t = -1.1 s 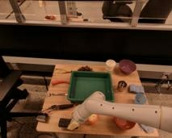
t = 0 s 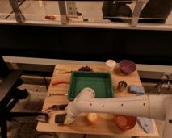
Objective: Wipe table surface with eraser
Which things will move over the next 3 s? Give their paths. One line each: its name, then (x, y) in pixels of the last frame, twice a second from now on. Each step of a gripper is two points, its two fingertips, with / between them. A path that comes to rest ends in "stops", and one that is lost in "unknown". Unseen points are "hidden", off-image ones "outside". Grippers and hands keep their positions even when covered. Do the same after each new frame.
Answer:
robot's right gripper: (64, 117)/(64, 115) (64, 118)/(64, 116) (64, 123)/(63, 110) (65, 127)/(64, 106) (65, 127)/(63, 107) (66, 126)/(64, 105) (72, 125)/(71, 103)

